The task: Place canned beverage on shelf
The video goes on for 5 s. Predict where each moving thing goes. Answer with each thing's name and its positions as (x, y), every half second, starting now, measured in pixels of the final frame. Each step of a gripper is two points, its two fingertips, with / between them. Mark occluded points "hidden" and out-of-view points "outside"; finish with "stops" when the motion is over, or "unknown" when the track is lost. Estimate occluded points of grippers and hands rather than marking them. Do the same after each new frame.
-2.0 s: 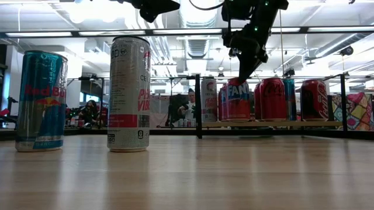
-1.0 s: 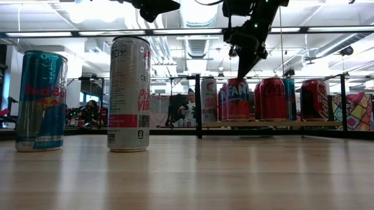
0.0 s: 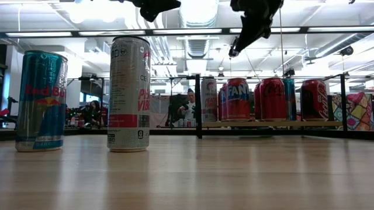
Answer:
robot's left gripper: (178, 5)/outside (179, 2)/outside outside outside (189, 7)/outside outside (186, 1)/outside outside outside stops
robot's right gripper: (238, 51)/(238, 51) (240, 44)/(240, 44) (248, 49)/(248, 49) (248, 50)/(248, 50) (224, 40)/(224, 40) (201, 34)/(201, 35) (177, 34)/(177, 35) (152, 24)/(152, 24) (148, 23)/(148, 24) (150, 16)/(148, 32) (147, 47)/(145, 63)

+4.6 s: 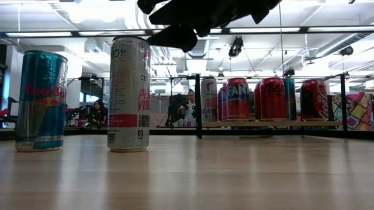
white Celsius Peach Vibe can: (129, 94) (125, 94) (125, 94) (125, 94) (127, 92) (151, 70) (179, 64) (211, 70) (231, 75) (232, 78) (229, 80)
robot's right gripper: (153, 21)/(150, 41) (141, 48)/(139, 65) (131, 46)/(128, 62) (128, 47)/(125, 60) (128, 47)/(127, 59) (148, 33)/(148, 46) (171, 30)/(178, 43) (199, 41)/(210, 48) (221, 47)/(232, 53) (229, 46)/(241, 53) (224, 54)/(237, 60)

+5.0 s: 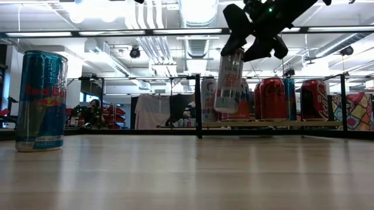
white Celsius Peach Vibe can: (229, 80) (222, 73) (216, 69) (212, 75) (216, 81) (216, 86) (215, 90) (215, 91) stops
robot's right gripper: (225, 55)/(237, 61) (218, 49)/(230, 55) (212, 43)/(224, 49) (204, 50)/(217, 53) (209, 59)/(223, 62) (208, 65)/(222, 67) (208, 69)/(222, 70) (207, 71)/(222, 73) (208, 72)/(222, 73) (208, 73)/(224, 74) (206, 68)/(222, 68)

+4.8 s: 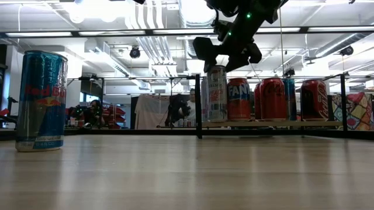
robot's left gripper: outside outside outside (167, 5)/outside (170, 11)/(167, 4) (171, 9)/(168, 3) (171, 15)/(170, 11) stops
robot's right gripper: (207, 72)/(224, 72) (201, 57)/(218, 57) (197, 42)/(205, 44) (228, 55)/(228, 55) (227, 68)/(227, 68) (223, 68)/(223, 68) (221, 66)/(221, 66) (215, 63)/(215, 63) (218, 65)/(218, 65) (216, 72)/(216, 72) (212, 72)/(212, 72)

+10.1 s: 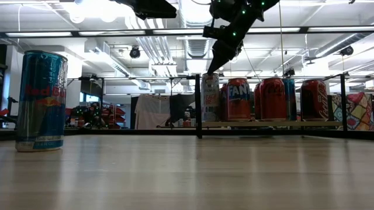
robot's left gripper: (174, 16)/(174, 13) (174, 16)/(174, 12) (174, 16)/(174, 13) (174, 16)/(174, 13) (174, 16)/(174, 12) (174, 16)/(174, 11) (174, 16)/(174, 11) (174, 16)/(174, 10) (169, 5)/outside (148, 9)/outside (88, 19)/(77, 1)
robot's right gripper: (210, 73)/(210, 73) (210, 74)/(210, 74) (210, 74)/(210, 74) (210, 65)/(210, 65) (206, 49)/(206, 49) (207, 40)/(207, 40) (213, 33)/(213, 33) (229, 34)/(229, 34) (253, 29)/(253, 29) (277, 25)/(277, 25) (275, 28)/(275, 28)

